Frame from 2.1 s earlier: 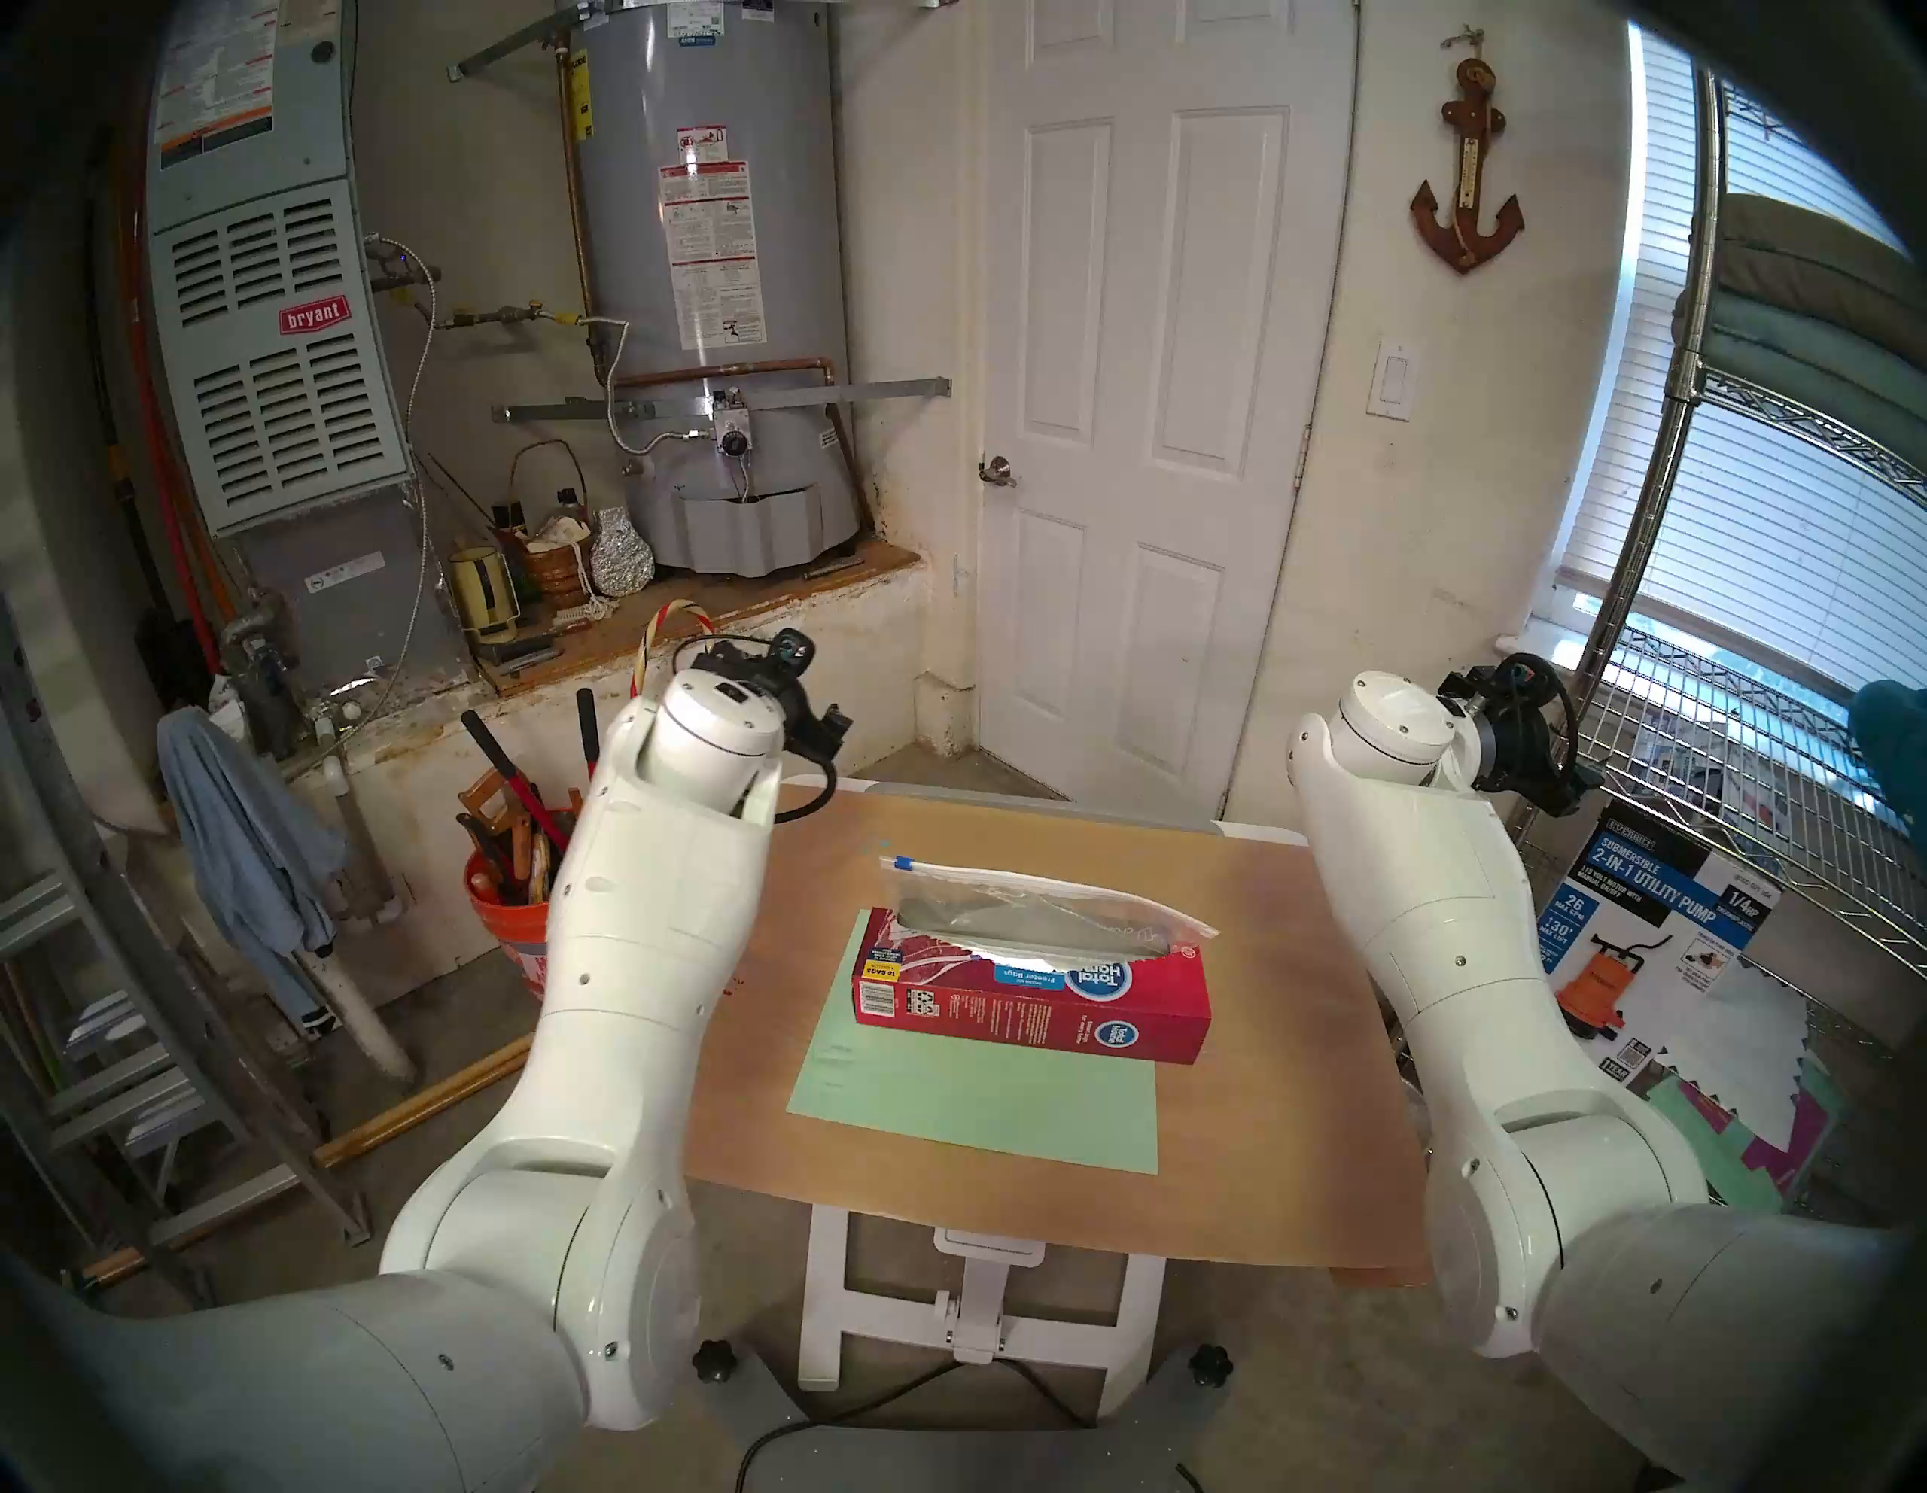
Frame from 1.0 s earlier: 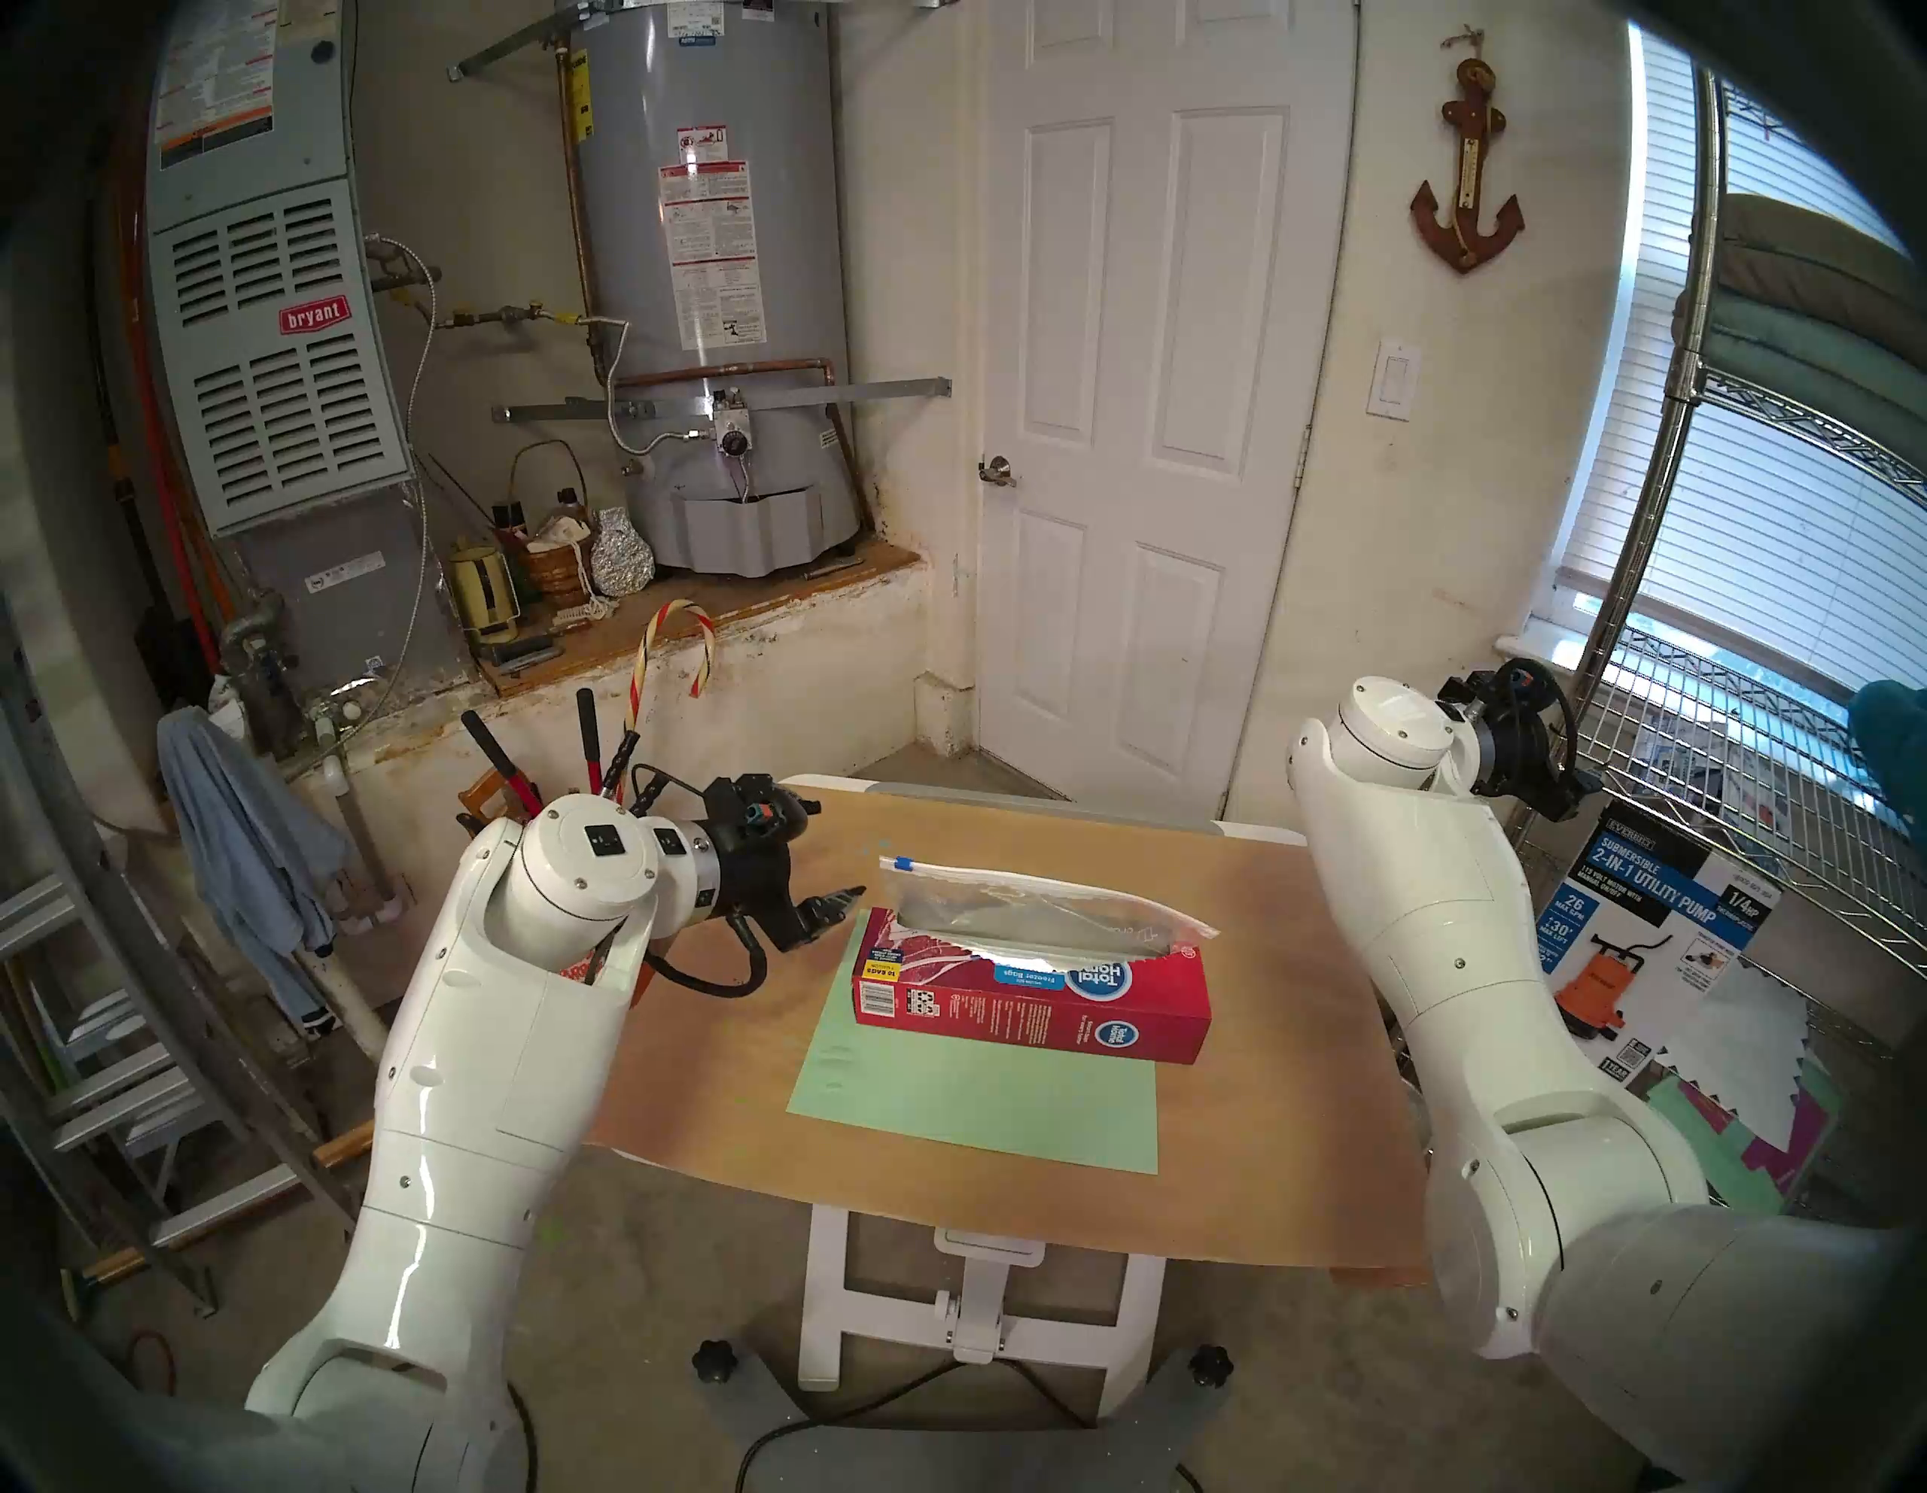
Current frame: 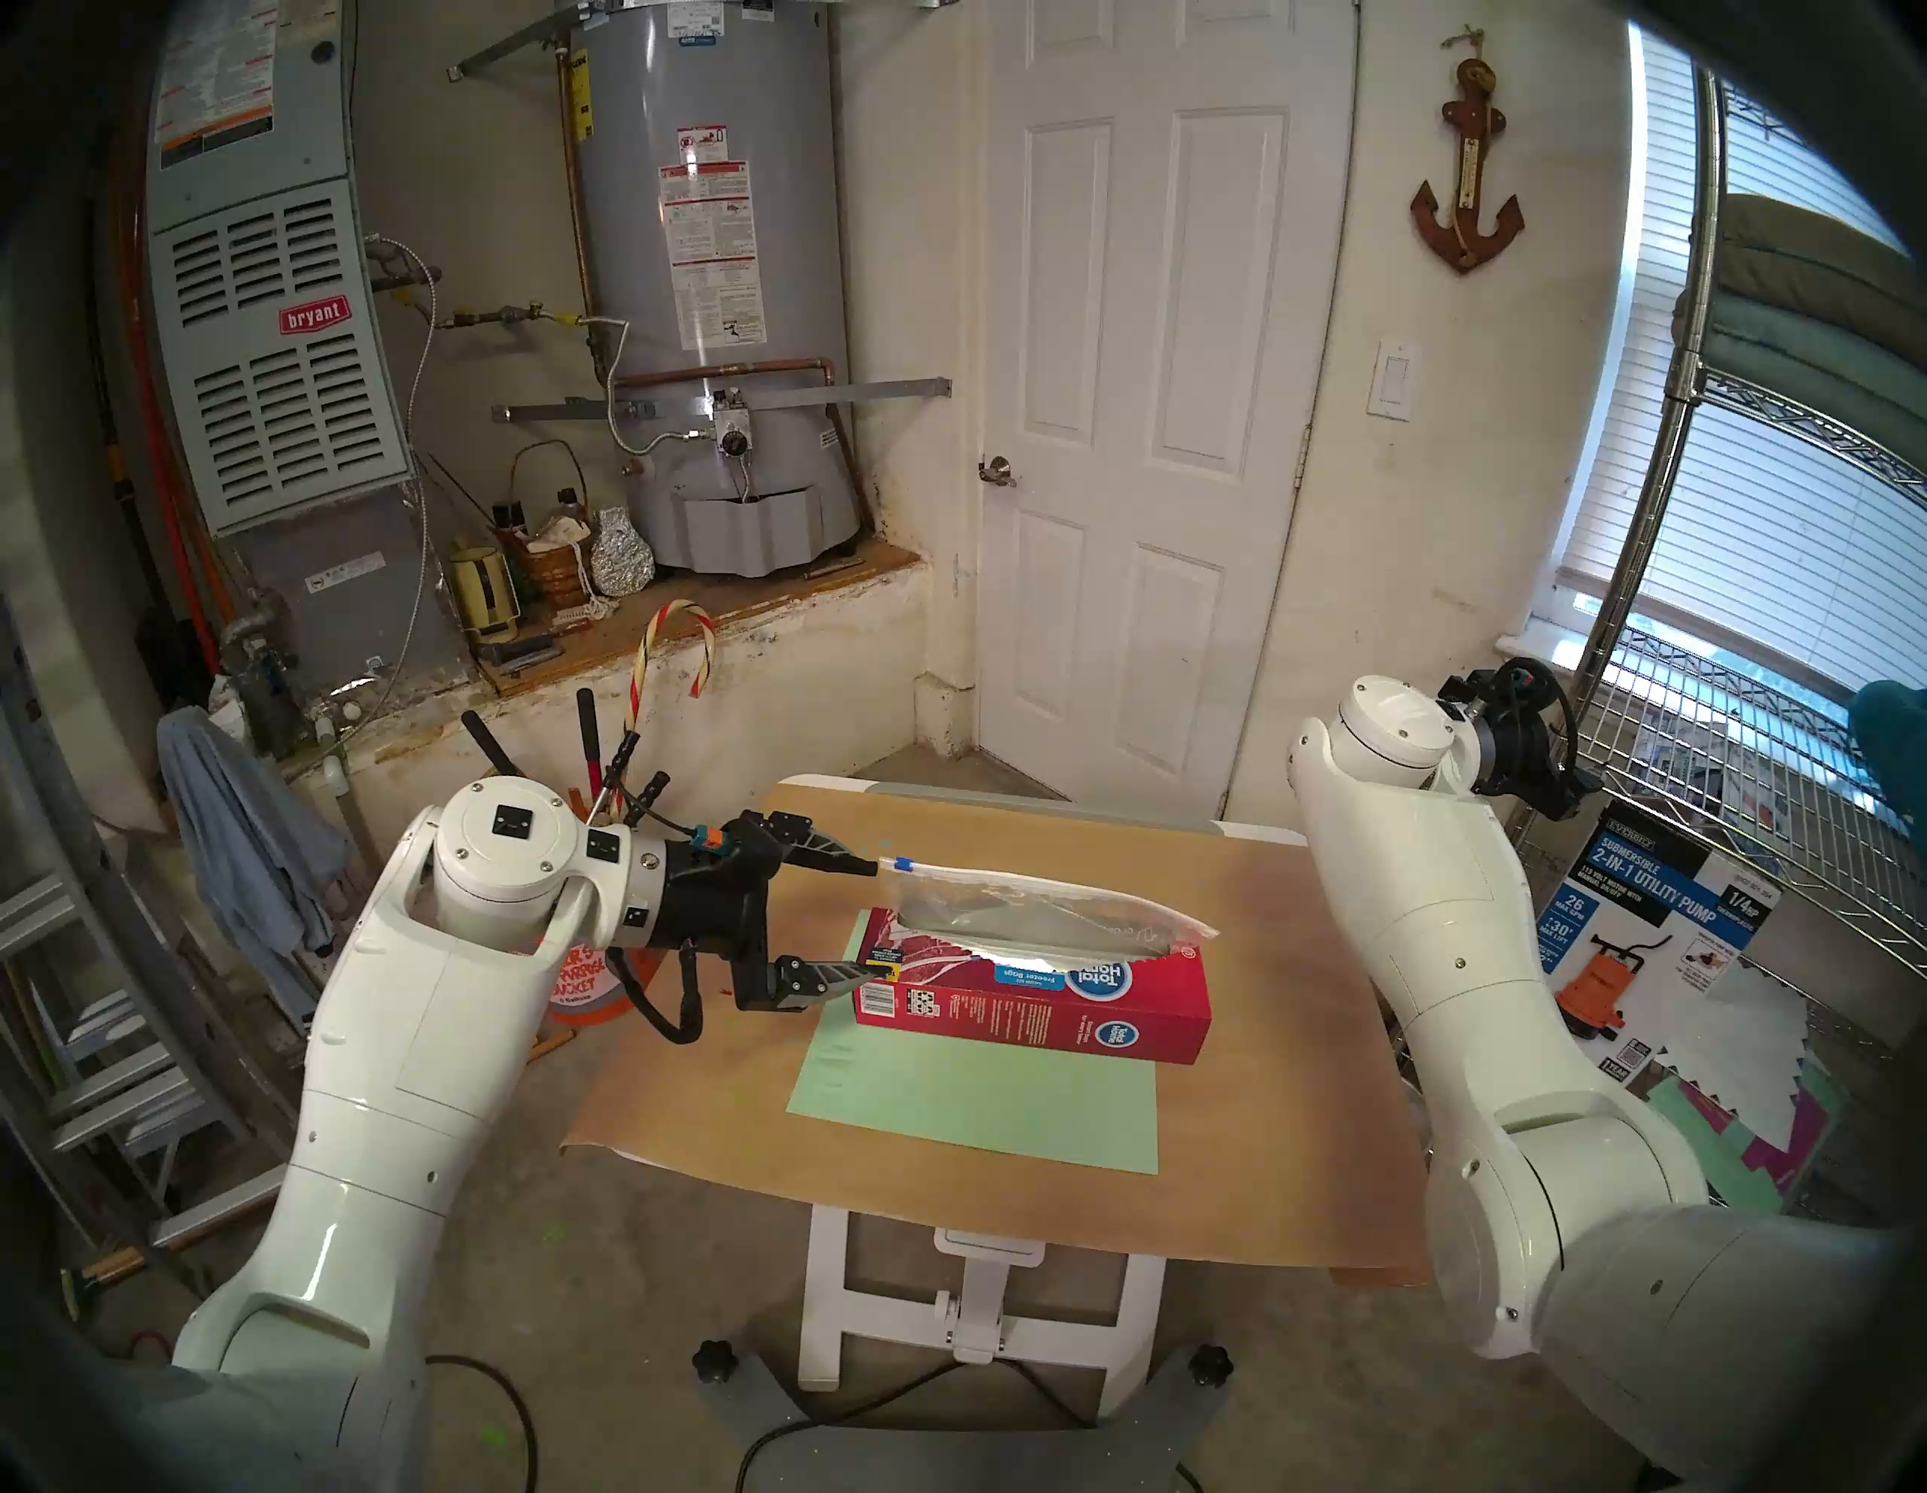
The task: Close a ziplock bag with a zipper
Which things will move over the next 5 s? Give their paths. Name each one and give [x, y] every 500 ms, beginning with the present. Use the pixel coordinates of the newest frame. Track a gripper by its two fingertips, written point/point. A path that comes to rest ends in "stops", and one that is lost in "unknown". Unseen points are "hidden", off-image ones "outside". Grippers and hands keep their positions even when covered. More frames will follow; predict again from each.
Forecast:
robot's left gripper: [871, 871]/[884, 961] [883, 852]/[894, 921] [886, 855]/[891, 882] [886, 851]/[890, 875] [885, 859]/[886, 862] [887, 850]/[887, 853] [892, 850]/[892, 853] [903, 847]/[903, 850] [905, 858]/[905, 861] [899, 872]/[900, 875] [889, 874]/[890, 877]
robot's right gripper: [1602, 766]/[1543, 702] [1602, 766]/[1542, 702] [1602, 766]/[1542, 702] [1602, 766]/[1542, 702] [1600, 763]/[1540, 699] [1464, 649]/[1387, 601] [1281, 642]/[1194, 625] [1177, 693]/[1091, 707] [1142, 720]/[1055, 749] [1063, 752]/[980, 792] [1045, 742]/[971, 795]

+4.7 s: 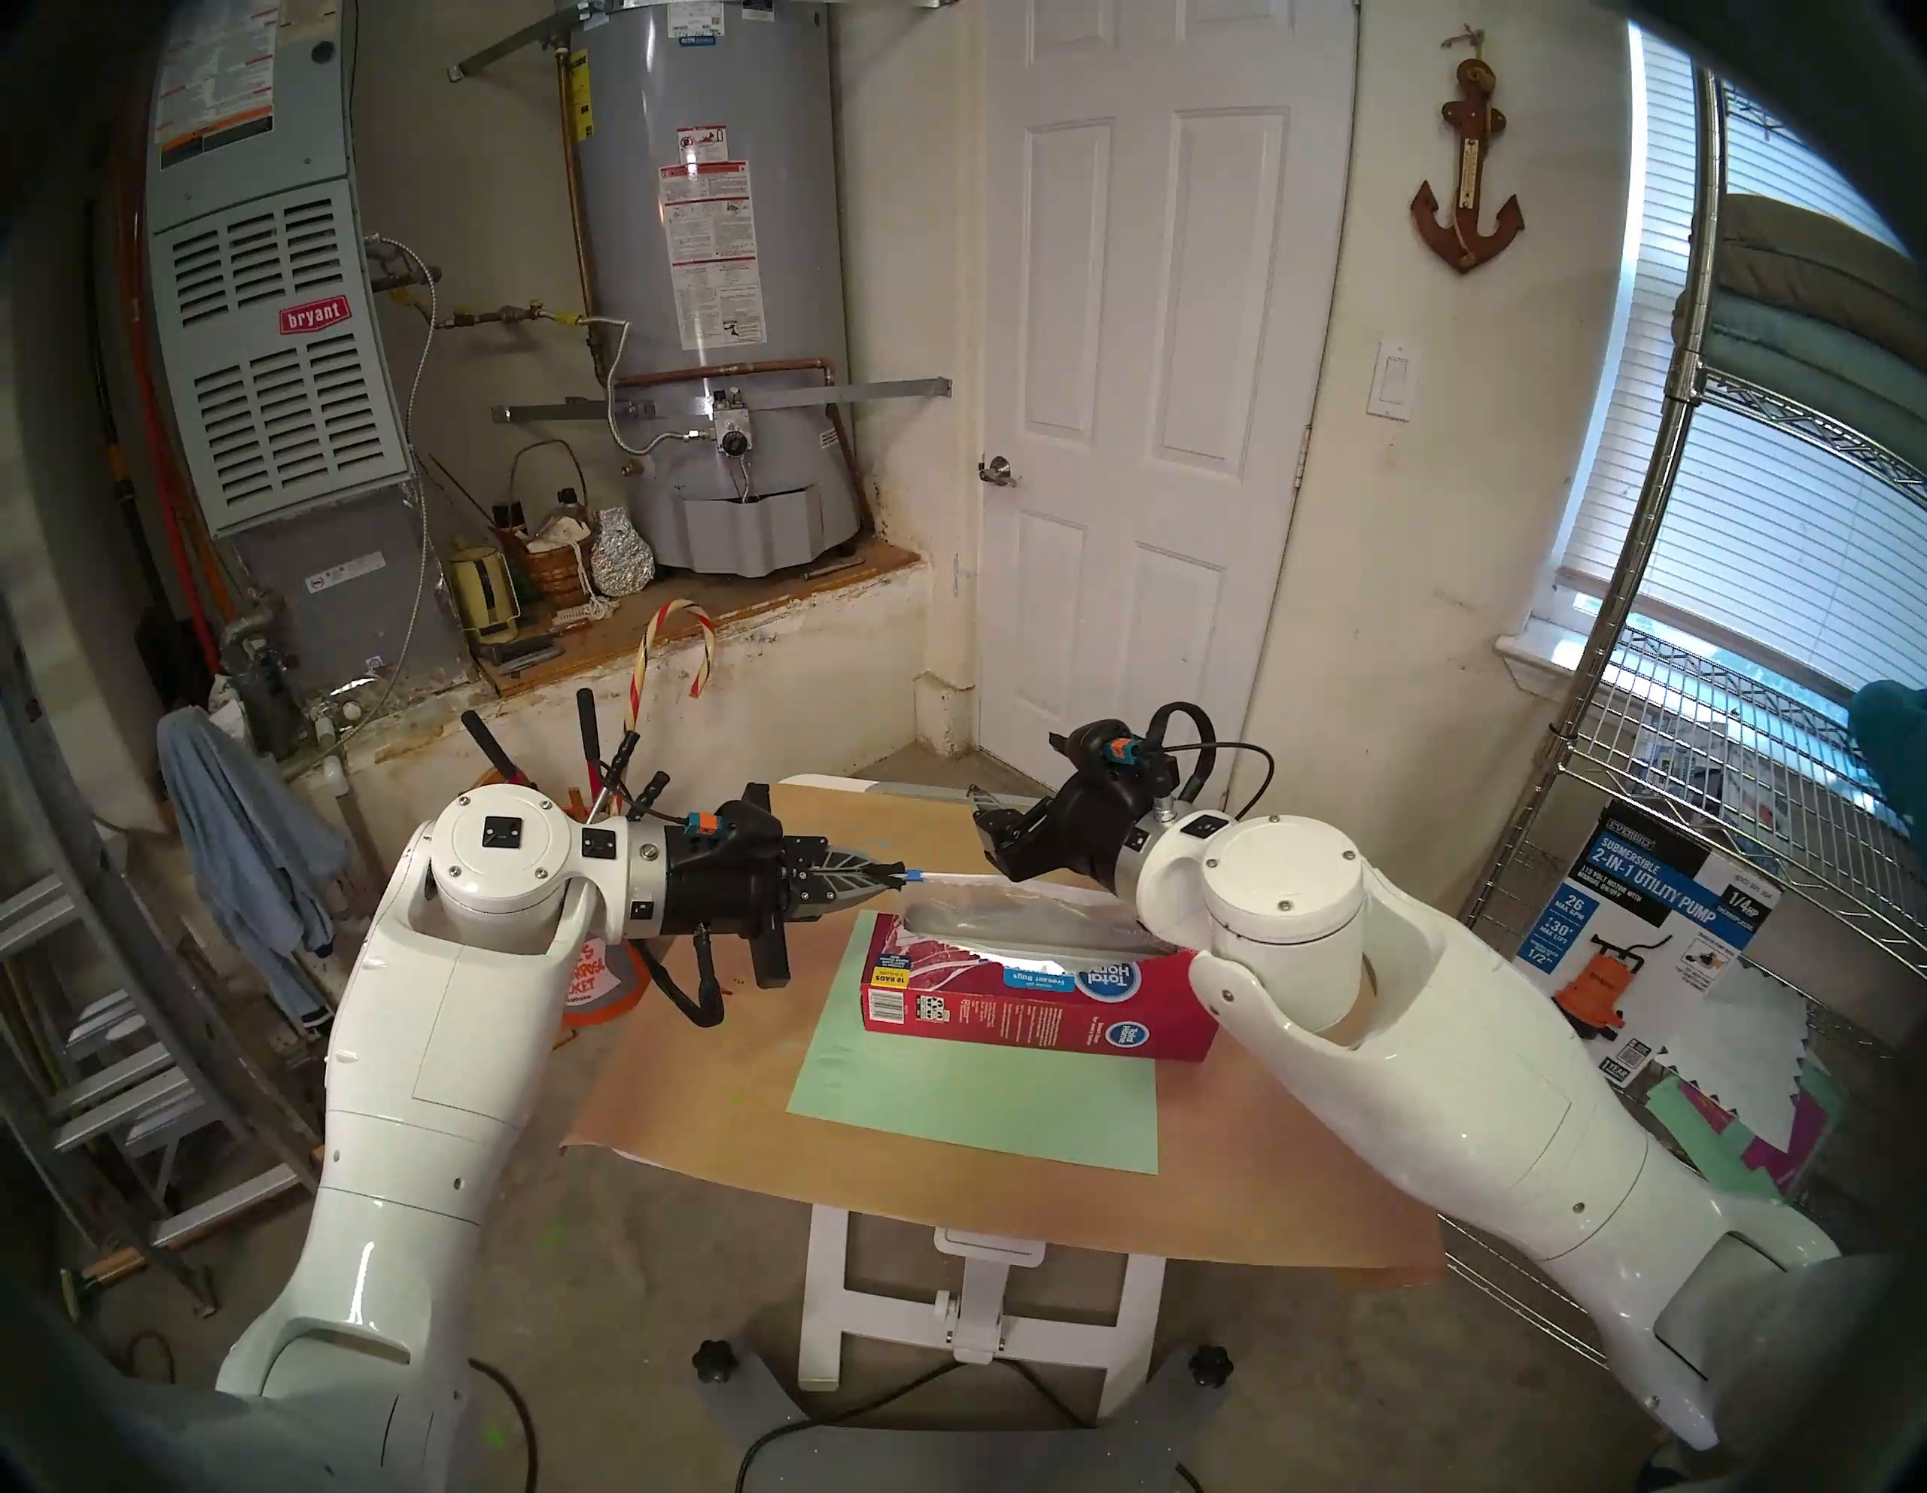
robot's right gripper: [1053, 744]/[972, 788] [1017, 748]/[948, 809] [992, 766]/[928, 844] [935, 819]/[882, 908] [928, 815]/[876, 901] [931, 803]/[874, 886] [930, 797]/[872, 880] [884, 838]/[835, 929] [865, 811]/[822, 903] [865, 820]/[829, 913] [906, 814]/[871, 901]

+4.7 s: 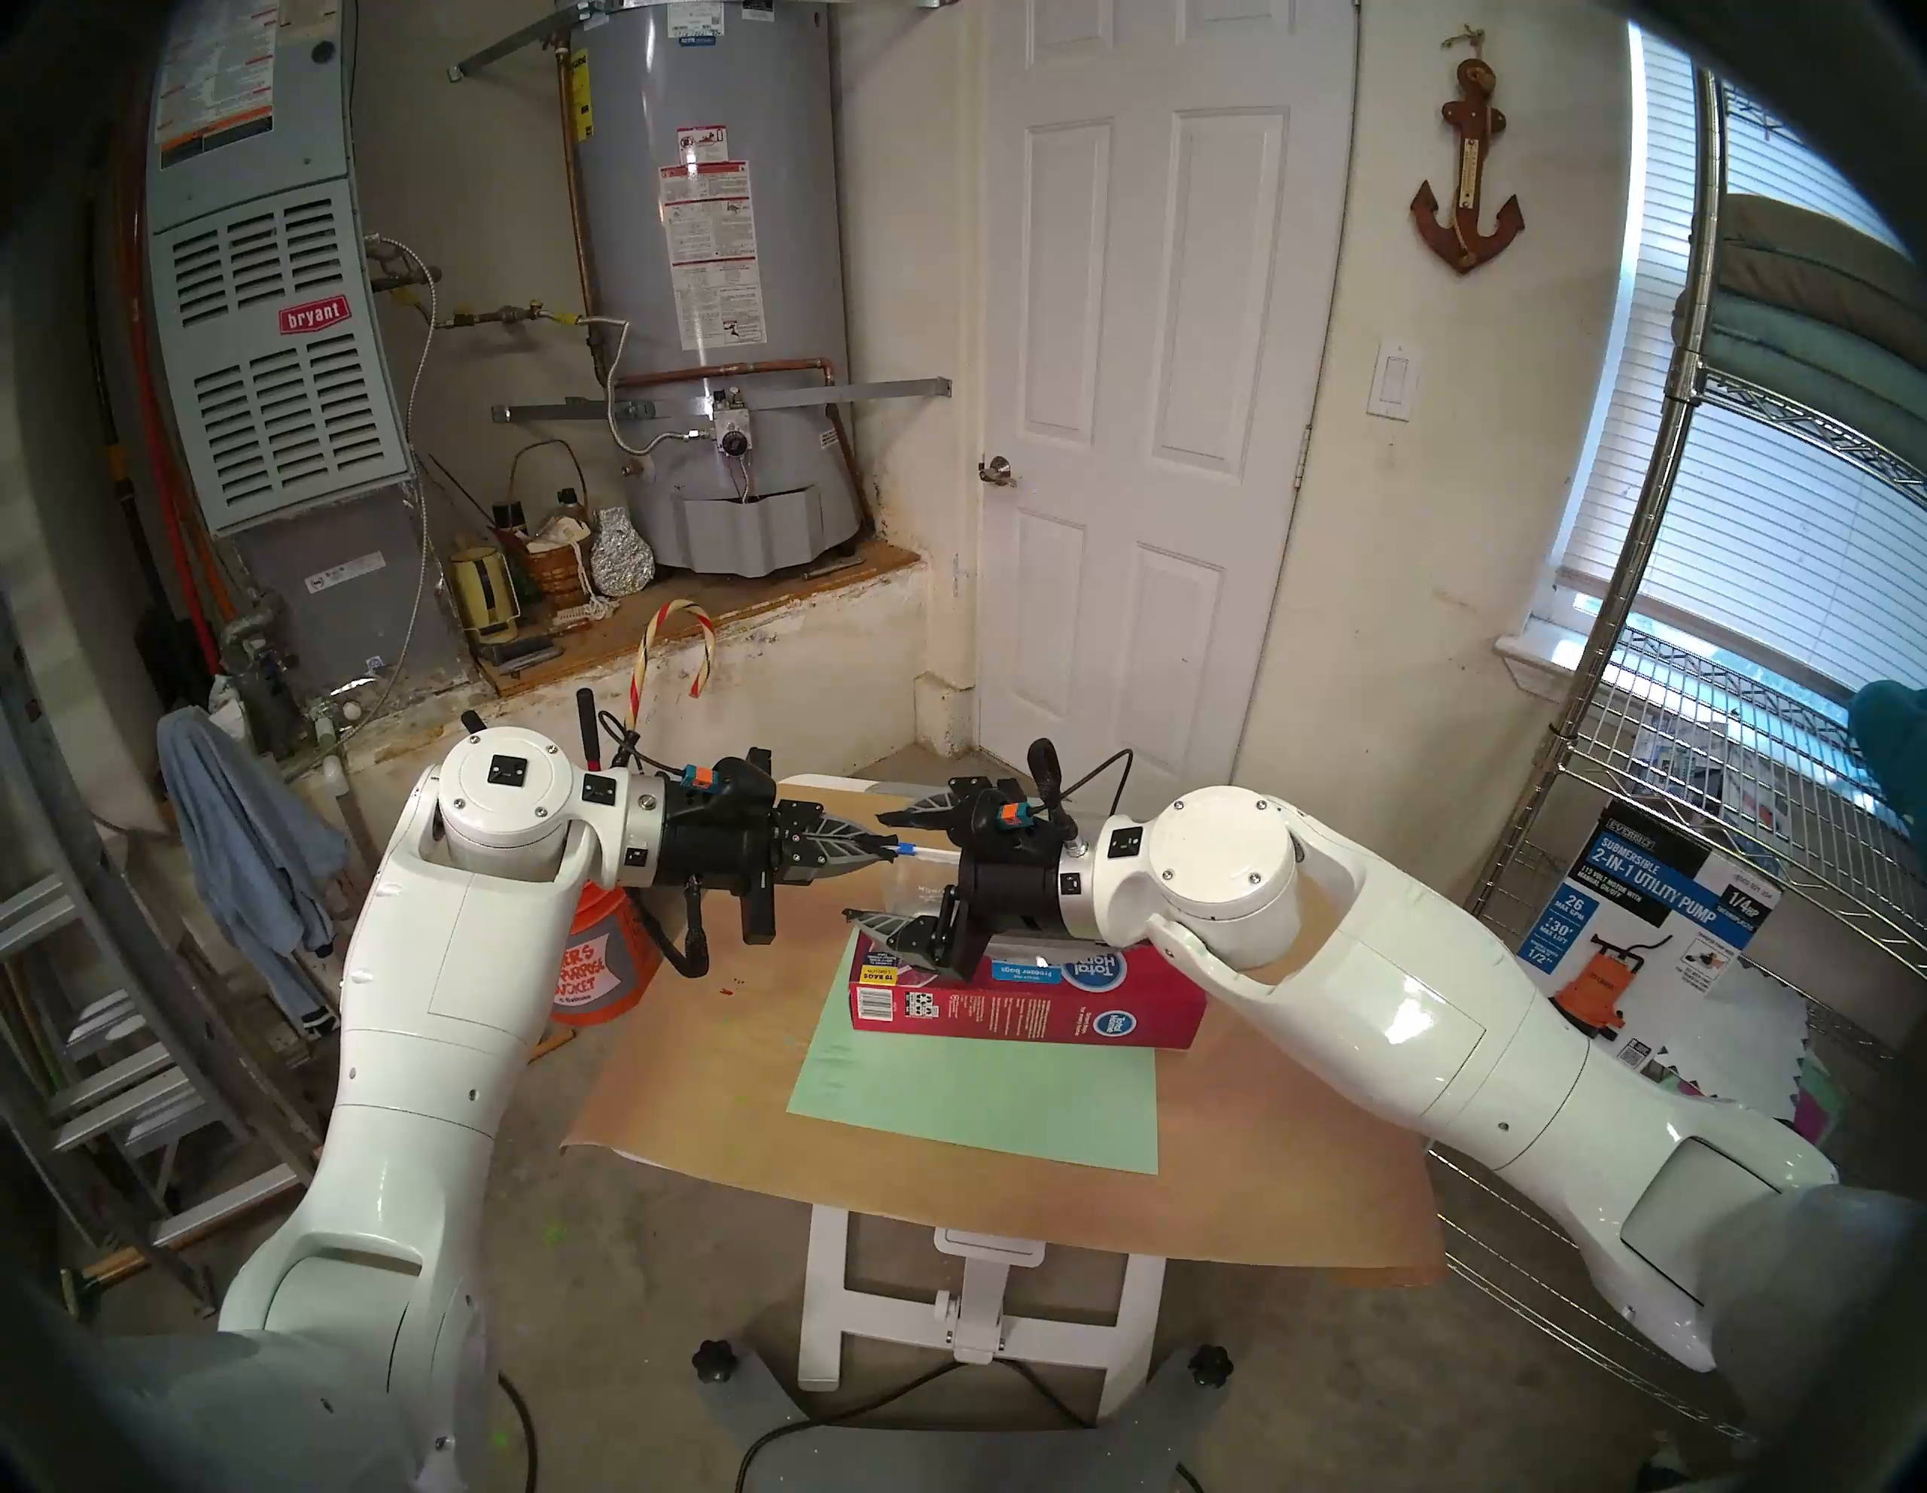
robot's left gripper: [887, 847]/[888, 850] [890, 847]/[890, 850] [889, 850]/[890, 853] [887, 850]/[888, 853] [885, 851]/[885, 854] [884, 851]/[885, 854] [882, 849]/[882, 852] [877, 851]/[878, 854] [881, 853]/[882, 856] [873, 854]/[874, 857] [849, 859]/[849, 862]
robot's right gripper: [885, 823]/[850, 912] [906, 811]/[871, 893] [903, 819]/[877, 881] [905, 834]/[886, 881] [906, 826]/[885, 875] [905, 829]/[885, 876] [901, 837]/[886, 872] [898, 843]/[887, 871] [901, 861]/[900, 865] [930, 868]/[928, 871] [979, 868]/[978, 871]

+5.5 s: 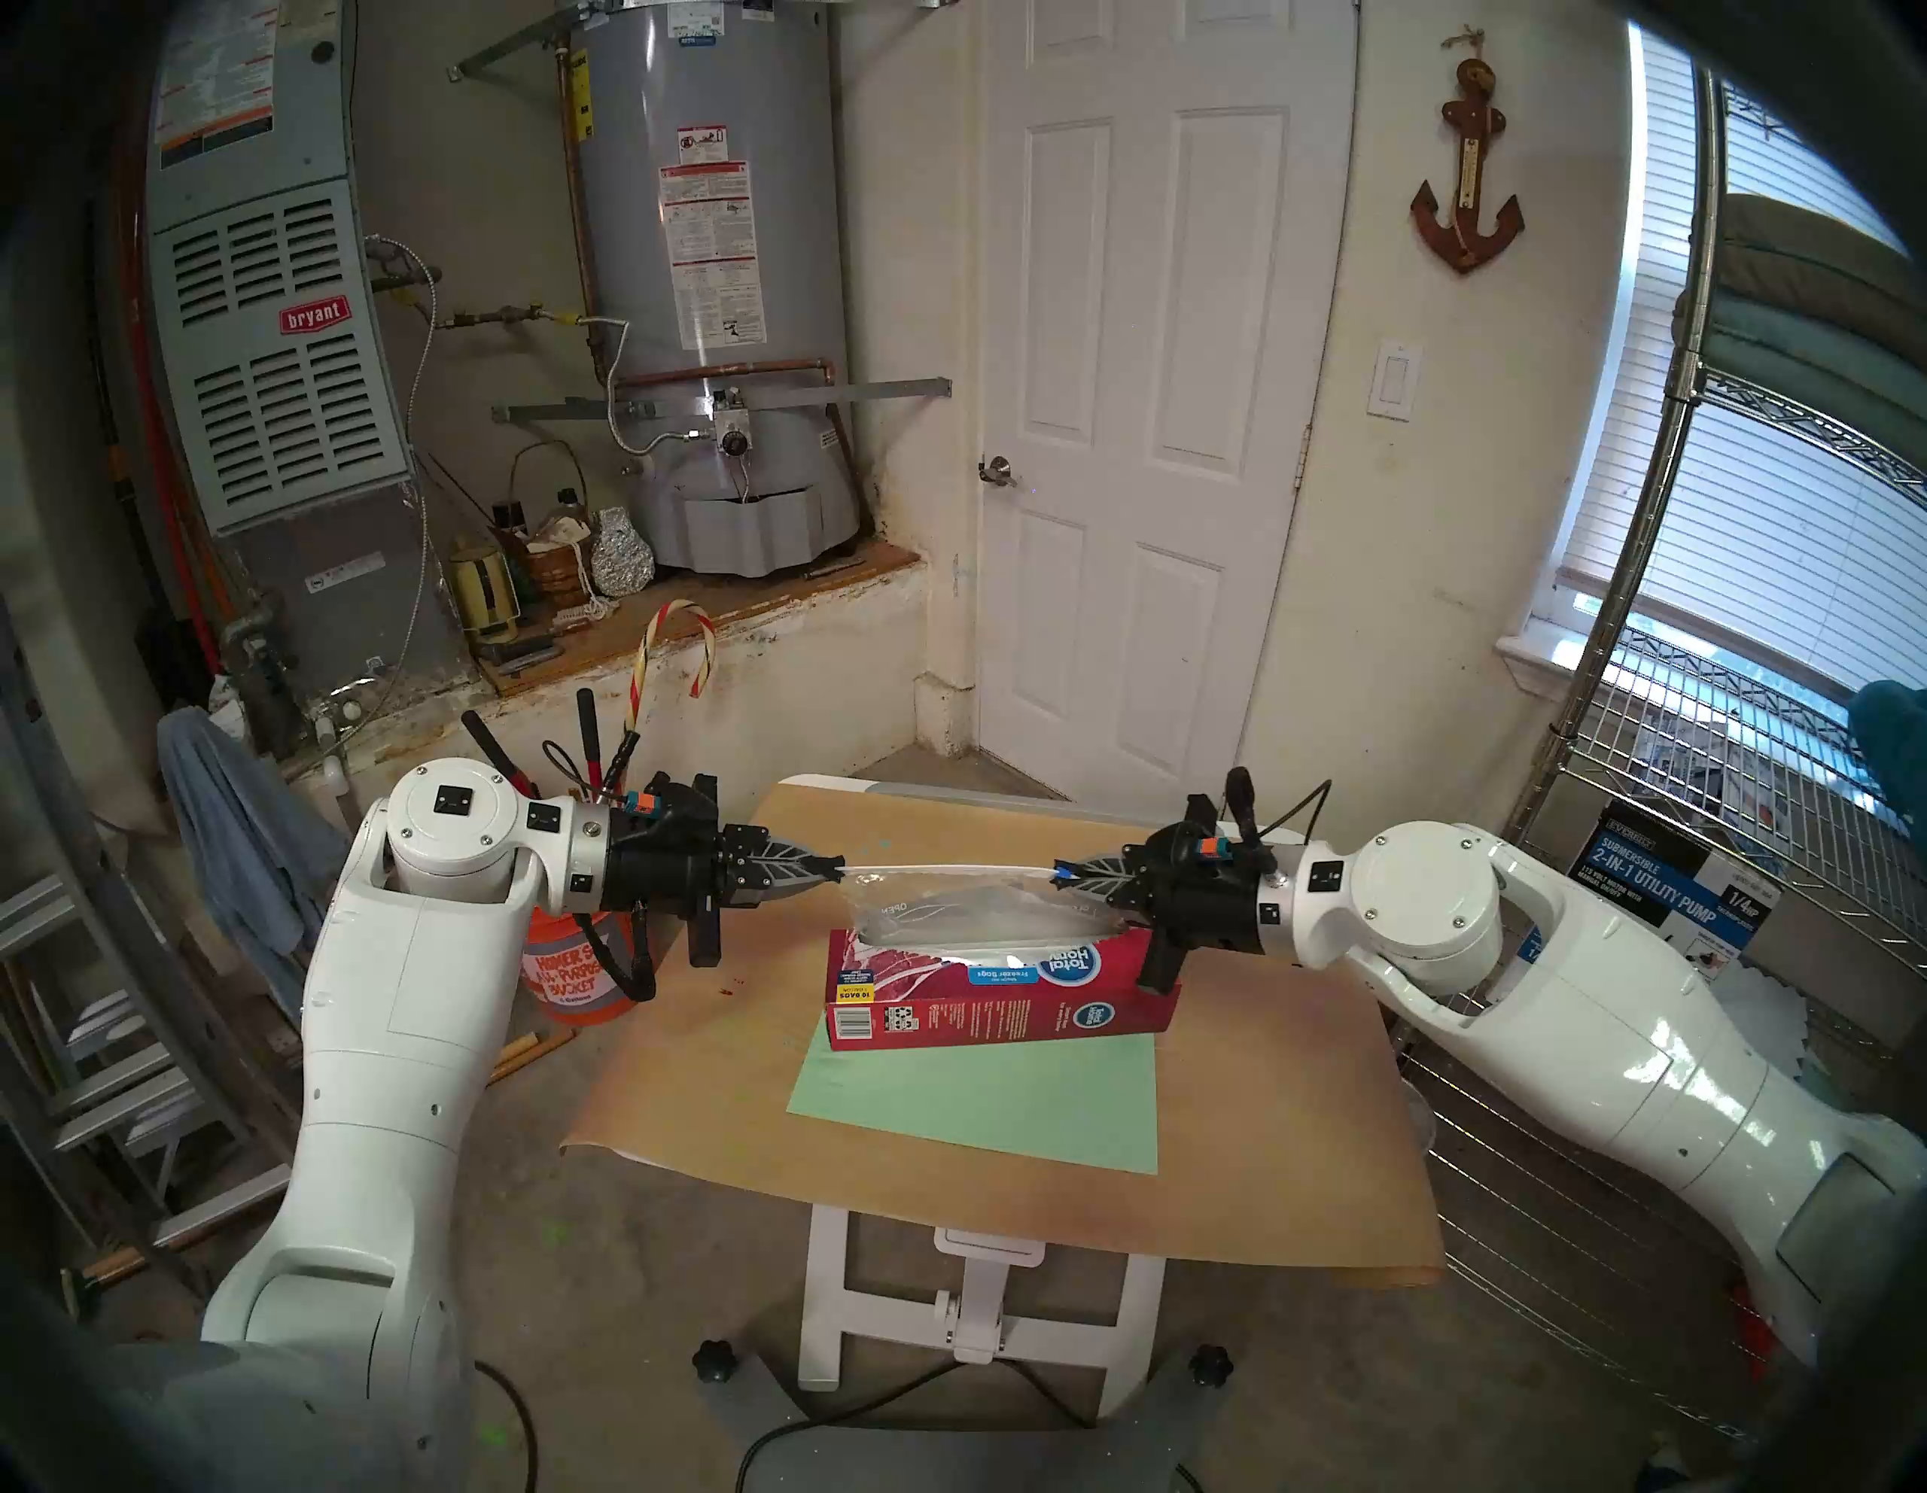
clear ziplock bag with blue slider: [997, 912] [1050, 899] [1051, 892] [1016, 888] [981, 884] [974, 880] [977, 881] [979, 889] [986, 900] [992, 909] [1000, 909]
red cardboard box: [1003, 984] [1046, 971] [1042, 964] [1007, 960] [972, 956] [961, 954] [965, 951] [969, 956] [972, 970] stops
robot's left gripper: [832, 867]/[832, 870] [812, 844]/[812, 847] [871, 769]/[879, 857] [942, 772]/[942, 858] [962, 792]/[954, 871] [959, 828]/[959, 831] [965, 834]/[964, 837] [970, 851]/[970, 854] stops
robot's right gripper: [1067, 874]/[1067, 877] [1146, 867]/[1145, 870] [1110, 869]/[1110, 872] [1053, 867]/[1052, 870] [1029, 857]/[1028, 860] [1031, 857]/[1030, 860] [1090, 859]/[1089, 862] [1144, 876]/[1143, 879] [1175, 892]/[1174, 895] [1221, 843]/[1194, 916] [1248, 739]/[1187, 799]

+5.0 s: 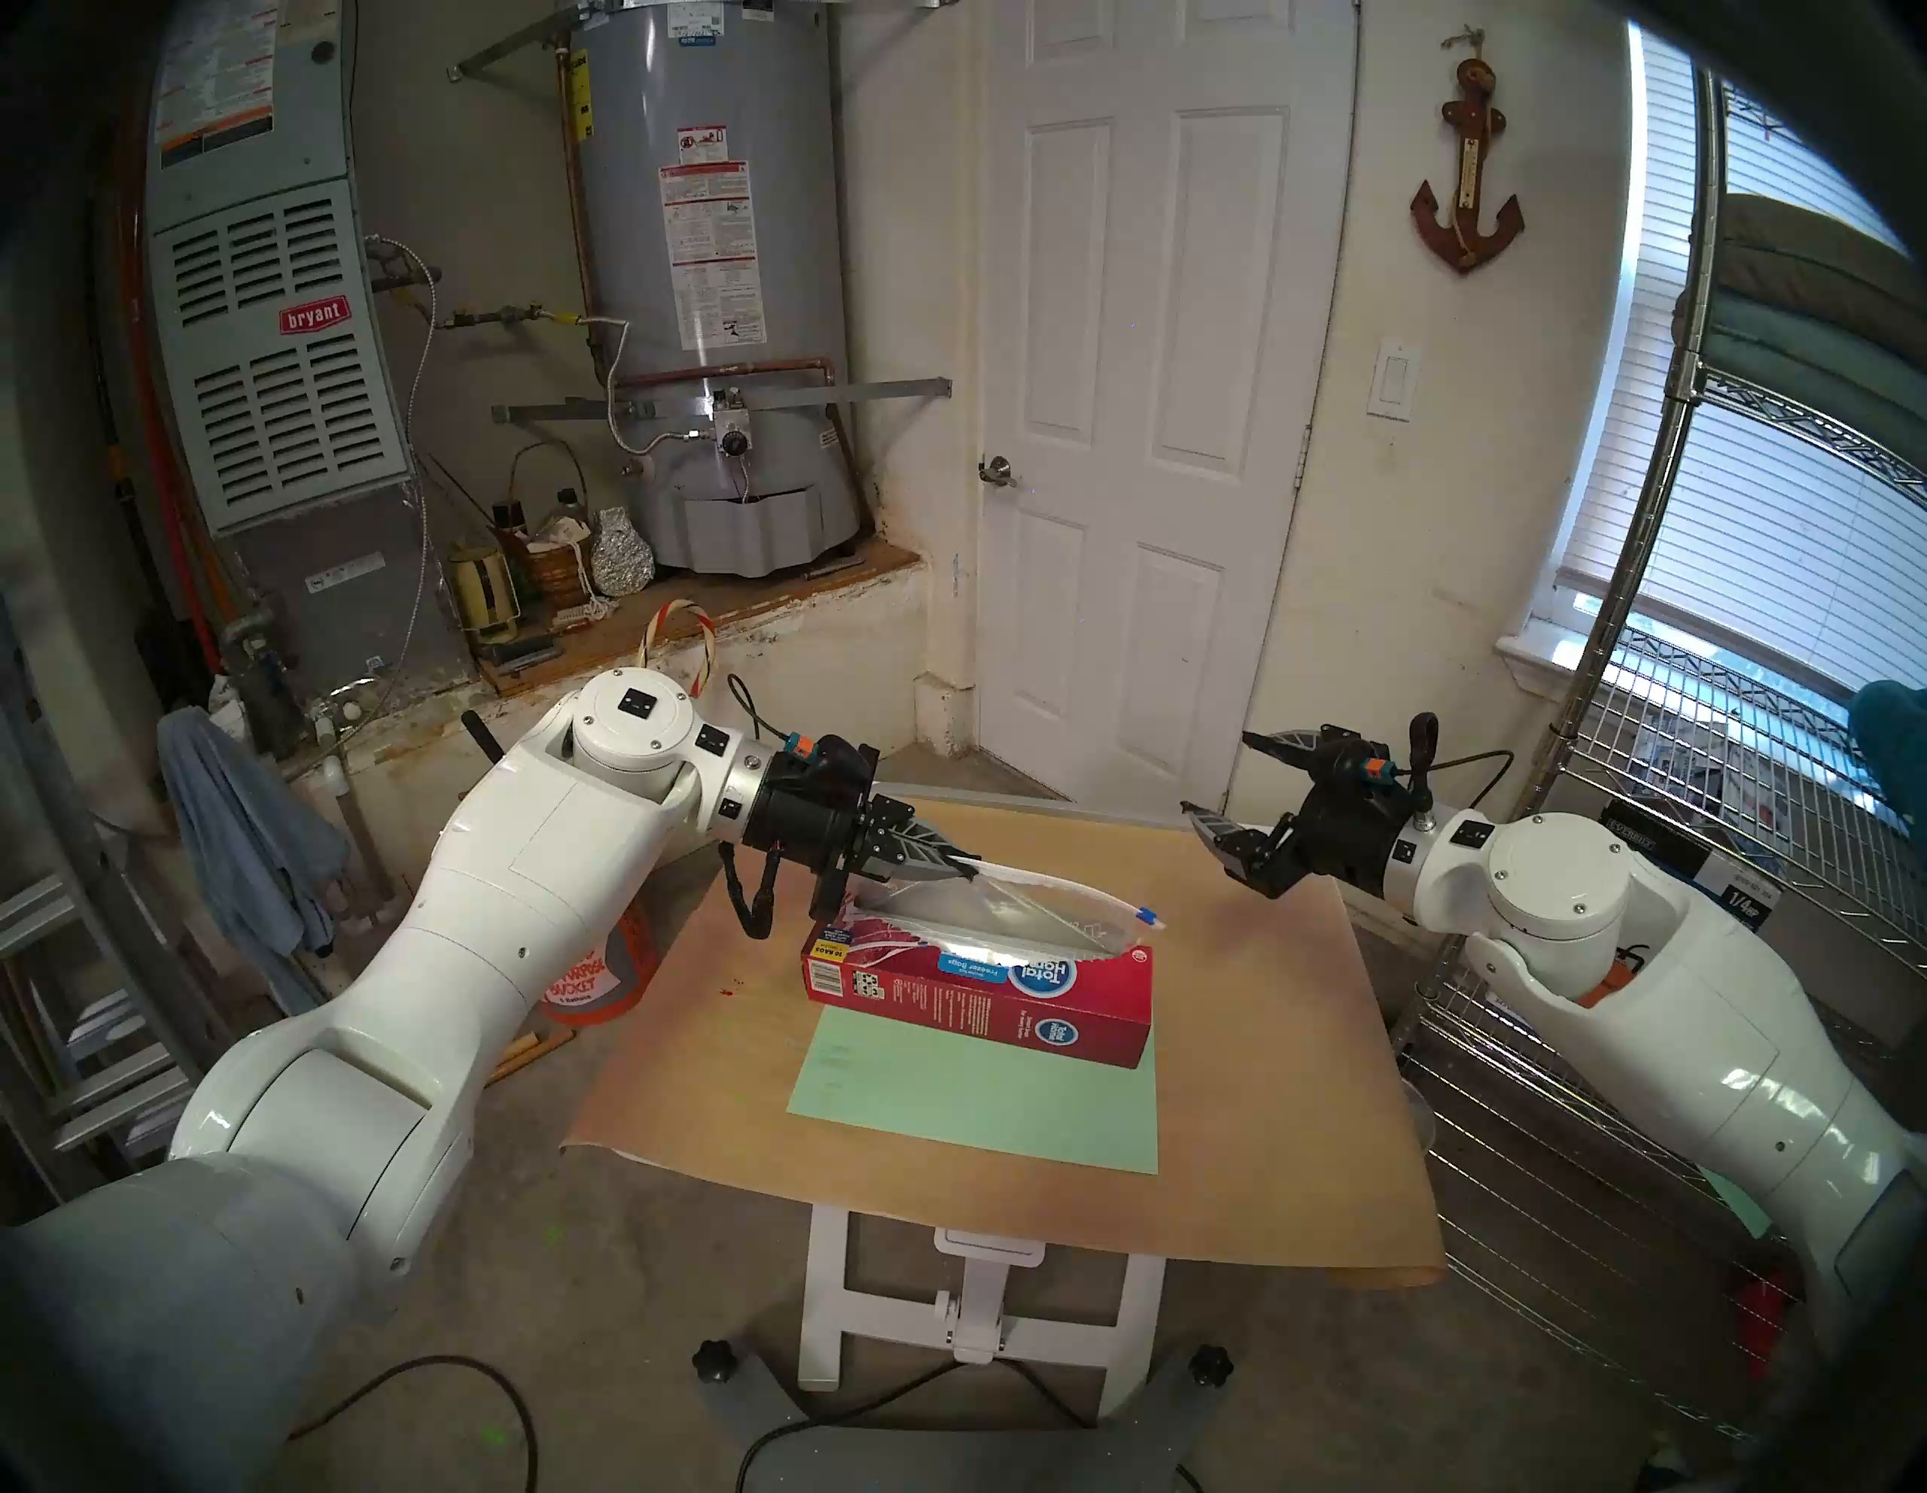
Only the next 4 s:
robot's left gripper: [969, 865]/[969, 868] [978, 859]/[978, 862] [938, 697]/[946, 779] [838, 586]/[875, 649] [789, 595]/[839, 646] [776, 582]/[837, 624] [739, 589]/[807, 626] [718, 599]/[790, 631] [766, 601]/[837, 635]
robot's right gripper: [1248, 739]/[1187, 799] [1261, 693]/[1184, 728] [1271, 684]/[1186, 695] [1267, 654]/[1180, 653] [1321, 637]/[1230, 627] [1399, 642]/[1304, 621] [1475, 649]/[1376, 619] [1589, 669]/[1497, 634] [1611, 655]/[1520, 617]

